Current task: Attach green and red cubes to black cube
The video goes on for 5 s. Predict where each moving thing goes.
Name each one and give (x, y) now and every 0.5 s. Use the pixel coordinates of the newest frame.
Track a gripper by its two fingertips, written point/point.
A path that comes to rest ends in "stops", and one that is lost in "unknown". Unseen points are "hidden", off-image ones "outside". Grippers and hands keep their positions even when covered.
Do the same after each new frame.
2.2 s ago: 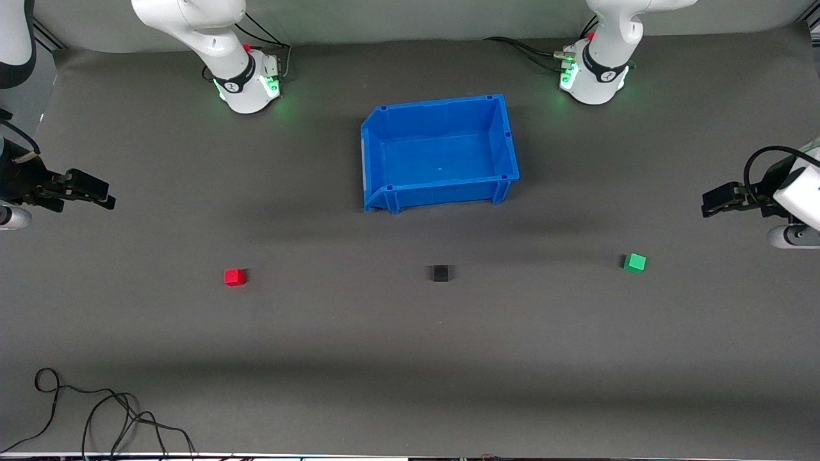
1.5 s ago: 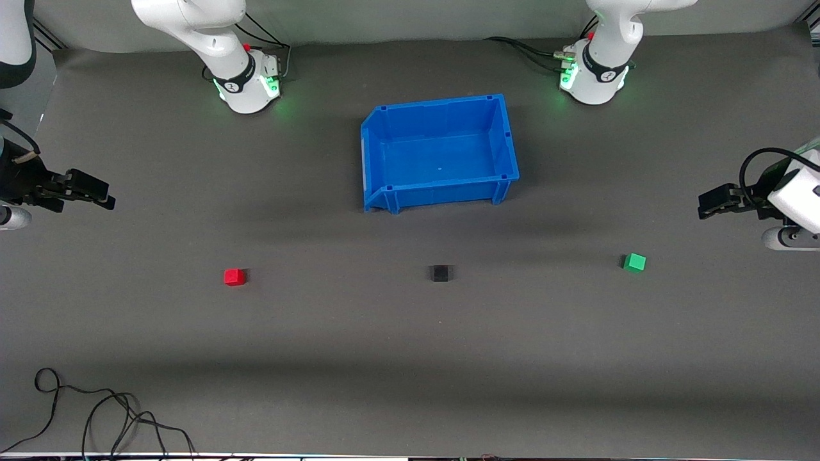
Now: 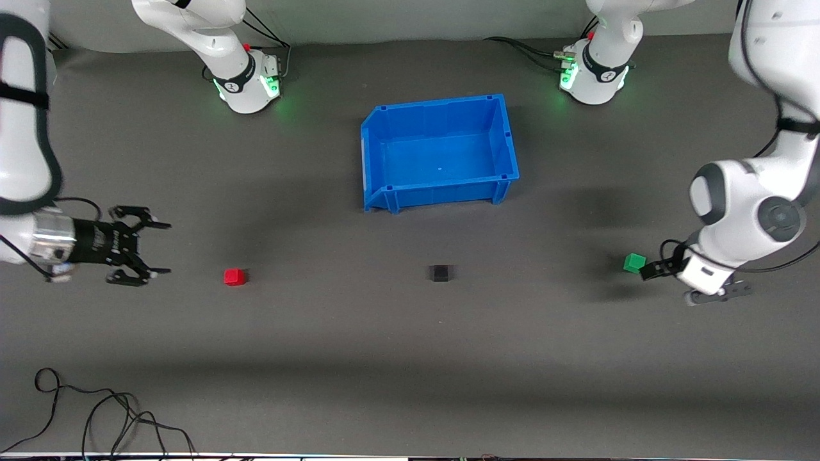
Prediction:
red cube: (234, 277) (234, 277) (234, 277) (234, 277) (233, 278) (231, 283) (232, 281) (234, 280) (247, 281) (267, 283) (306, 283)
green cube: (634, 262) (634, 262) (631, 257) (632, 255) (631, 252) (625, 243) (625, 243) (625, 242) (608, 250) (581, 263) (544, 276)
robot's left gripper: (642, 278)/(677, 271) (616, 281)/(649, 278) (607, 270)/(632, 270) (614, 264)/(641, 265) (617, 263)/(636, 264) (621, 263)/(631, 263) (617, 256)/(642, 257) (615, 248)/(639, 250) (615, 247)/(628, 248) (602, 271)/(614, 265) (544, 288)/(549, 275)
robot's right gripper: (171, 229)/(170, 270) (214, 246)/(213, 281) (228, 258)/(227, 290) (232, 268)/(231, 285) (232, 275)/(231, 289) (231, 278)/(230, 292) (233, 275)/(232, 289) (234, 274)/(233, 289) (237, 273)/(236, 287) (241, 274)/(241, 289) (302, 280)/(301, 295)

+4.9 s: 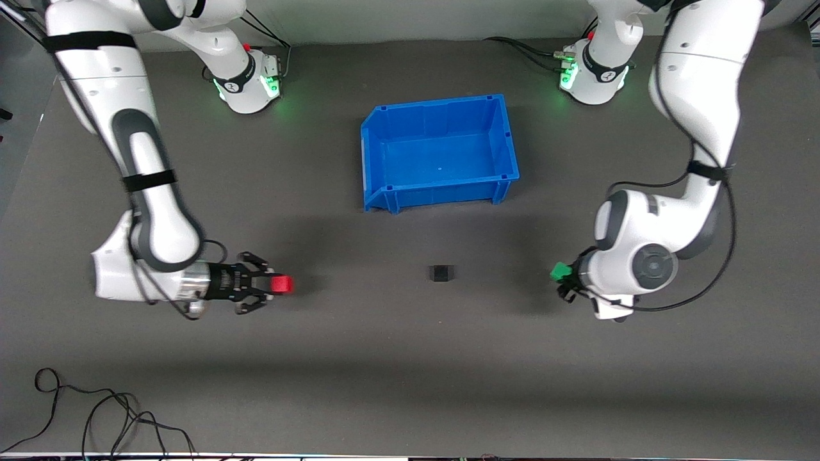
red cube: (282, 284) (363, 282) (396, 282) (418, 276) stops
green cube: (561, 273) (503, 281) (470, 279) (457, 278) stops
robot's left gripper: (560, 282)/(567, 271) (501, 291)/(502, 277) (462, 289)/(462, 275) (459, 286)/(460, 273) (459, 286)/(459, 272) (459, 290)/(459, 266) (485, 304)/(485, 268) (578, 300)/(589, 261) (680, 269)/(716, 247) (709, 225)/(754, 211) (723, 196)/(772, 192)
robot's right gripper: (281, 277)/(280, 293) (364, 277)/(364, 292) (397, 279)/(397, 293) (416, 271)/(416, 285) (420, 269)/(421, 283) (423, 271)/(423, 287) (423, 268)/(421, 301) (372, 261)/(376, 299) (270, 223)/(292, 259) (130, 210)/(165, 233) (62, 209)/(104, 216)

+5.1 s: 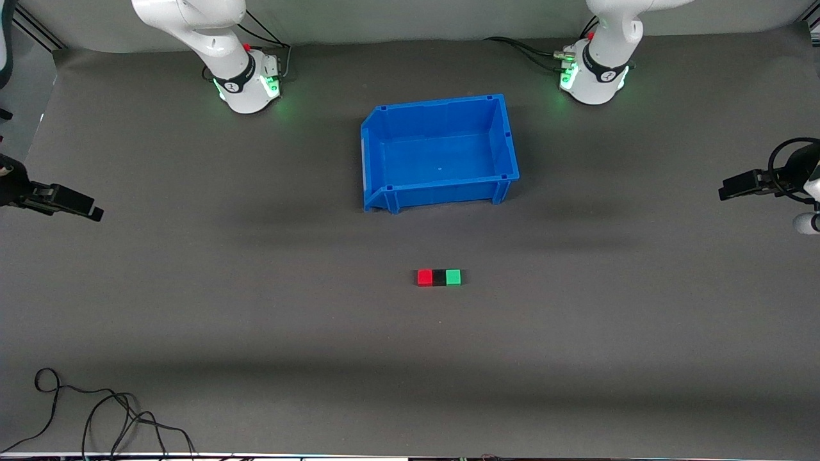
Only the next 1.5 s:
robot's right gripper: (56, 211)/(99, 216) (73, 216)/(118, 217) (60, 210)/(107, 210) (63, 204)/(110, 204)

